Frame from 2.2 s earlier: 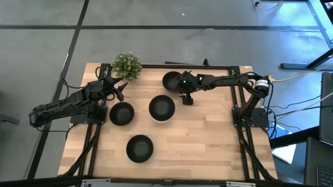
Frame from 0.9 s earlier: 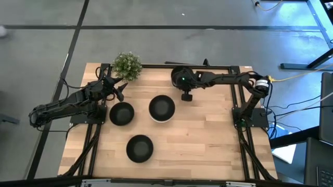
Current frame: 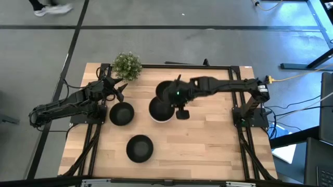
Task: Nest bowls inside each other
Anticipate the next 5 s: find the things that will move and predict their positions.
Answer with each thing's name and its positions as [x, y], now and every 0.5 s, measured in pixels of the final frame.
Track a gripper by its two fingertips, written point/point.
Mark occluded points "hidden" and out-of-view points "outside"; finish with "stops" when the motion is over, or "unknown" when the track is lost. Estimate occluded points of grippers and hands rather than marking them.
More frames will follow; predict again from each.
black bowl: [168, 92] [160, 105] stops
robot's left gripper: [124, 79]/[128, 84] [123, 81]/[127, 85] [123, 82]/[127, 87] [123, 82]/[127, 87] [123, 82]/[127, 86] [123, 83]/[127, 87] [124, 81]/[128, 86] [125, 82]/[129, 86] [127, 82]/[132, 88] [128, 81]/[132, 89] [123, 85]/[128, 92]
robot's right gripper: [171, 105]/[171, 105] [163, 117]/[163, 117] [163, 121]/[163, 120] [164, 118]/[163, 111] [176, 101]/[175, 93] [193, 103]/[194, 96] [198, 109]/[198, 102] [197, 108]/[197, 101] [197, 100]/[199, 94] [197, 99]/[199, 93] [197, 95]/[199, 89]

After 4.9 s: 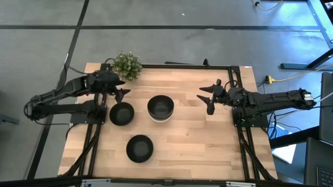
black bowl: [122, 114] [122, 114] [122, 114] [122, 114] [122, 114] [123, 115] [128, 113] [140, 109] [151, 104] [158, 106] [158, 105]
robot's left gripper: [126, 83]/[130, 90] [116, 92]/[121, 100] [120, 95]/[125, 103] [117, 101]/[121, 109] [118, 103]/[120, 108] [119, 106]/[119, 106] [119, 102]/[119, 102] [131, 88]/[131, 88] [149, 88]/[149, 88] [155, 97]/[155, 97] [155, 92]/[155, 93]

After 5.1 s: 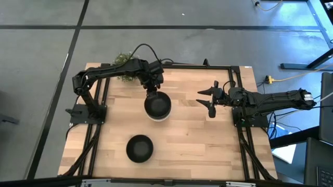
black bowl: [139, 149] [139, 149] [139, 149] [139, 149] [139, 149] [139, 149] [139, 149] [139, 149] [139, 148] [137, 146] [137, 138]
robot's left gripper: [155, 92]/[155, 93] [155, 90]/[156, 95] [149, 74]/[150, 81] [142, 104]/[141, 111] [140, 126]/[138, 133] [137, 133]/[136, 140] [139, 133]/[138, 140] [141, 132]/[140, 138] [139, 134]/[139, 138] [137, 137]/[137, 137] [138, 129]/[138, 129]

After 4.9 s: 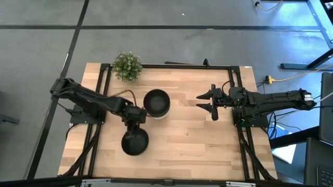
black bowl: [135, 142] [151, 111] [154, 100] stops
robot's left gripper: [137, 130]/[137, 130] [148, 99]/[148, 99] [149, 90]/[149, 90] [150, 94]/[151, 95] [150, 92]/[151, 96] [156, 85]/[158, 90] [148, 70]/[150, 76] [134, 75]/[135, 81] [132, 85]/[133, 91] [125, 79]/[128, 84] [127, 79]/[130, 84]
robot's right gripper: [196, 105]/[196, 98] [196, 105]/[196, 98] [196, 105]/[196, 98] [196, 105]/[196, 98] [196, 105]/[196, 98] [196, 105]/[196, 98] [197, 104]/[198, 98] [210, 100]/[210, 93] [210, 101]/[210, 93] [209, 88]/[211, 82] [208, 85]/[210, 79]

